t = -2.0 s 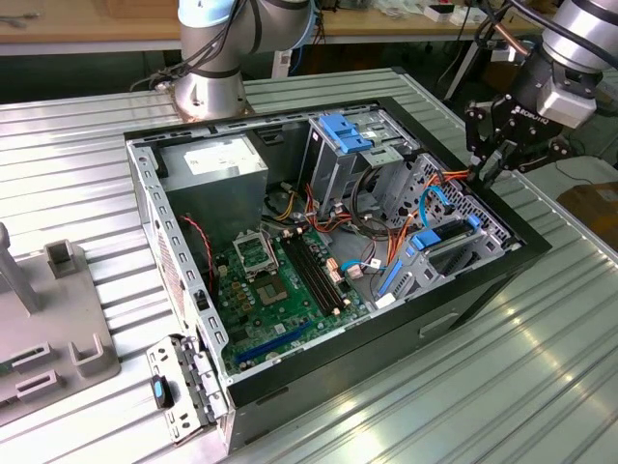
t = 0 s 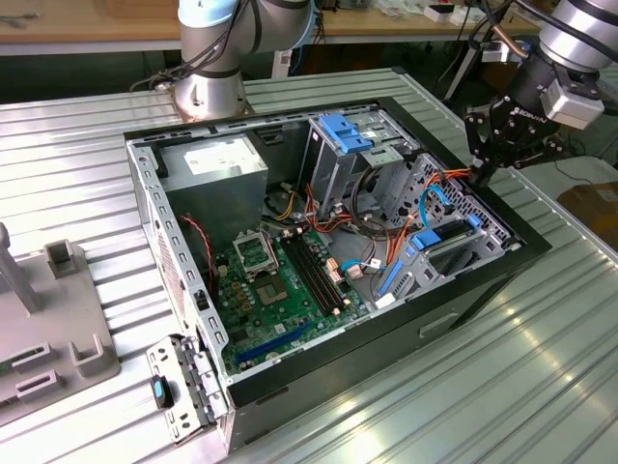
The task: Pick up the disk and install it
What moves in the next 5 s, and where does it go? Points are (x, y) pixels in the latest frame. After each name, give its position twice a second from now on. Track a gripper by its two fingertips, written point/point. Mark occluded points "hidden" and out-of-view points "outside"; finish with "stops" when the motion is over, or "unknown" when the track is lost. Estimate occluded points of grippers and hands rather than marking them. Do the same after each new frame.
black SATA power connector with orange wires: (476, 178) (476, 178) (477, 176) (478, 172) (465, 175) (458, 179) (457, 180) (457, 181) (455, 183) stops
gripper: (476, 175)/(480, 177) (476, 175)/(480, 177) (477, 173)/(481, 175) (477, 170)/(482, 171) (462, 175)/(467, 176) (453, 179)/(458, 180) (453, 180)/(458, 182) (453, 181)/(458, 183) stops

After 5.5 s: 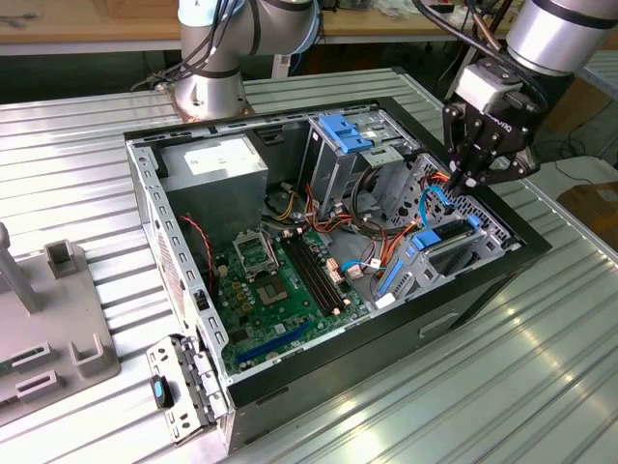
black SATA power connector with orange wires: (452, 187) (451, 187) (450, 190) (448, 195) (448, 196) (449, 198) (451, 196) (455, 191) (460, 191) (465, 195) (467, 199)
gripper: (456, 186)/(460, 189) (456, 187)/(459, 190) (453, 190)/(456, 194) (451, 193)/(454, 197) (451, 195)/(454, 198) (453, 197)/(456, 200) (453, 195)/(457, 199) (459, 189)/(462, 192) (464, 190)/(468, 194) (470, 194)/(473, 198) (469, 200)/(472, 204)

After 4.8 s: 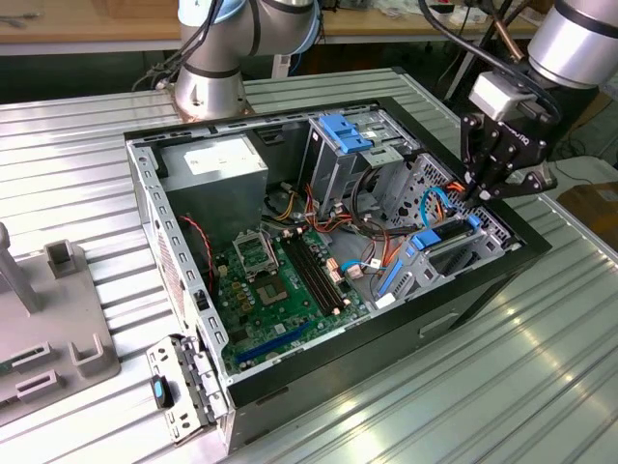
black SATA power connector with orange wires: (467, 198) (466, 201) (463, 205) (458, 208) (453, 212) (451, 214) stops
gripper: (470, 198)/(473, 202) (469, 200)/(472, 203) (468, 204)/(471, 207) (457, 210)/(460, 214) (456, 214)/(460, 217) stops

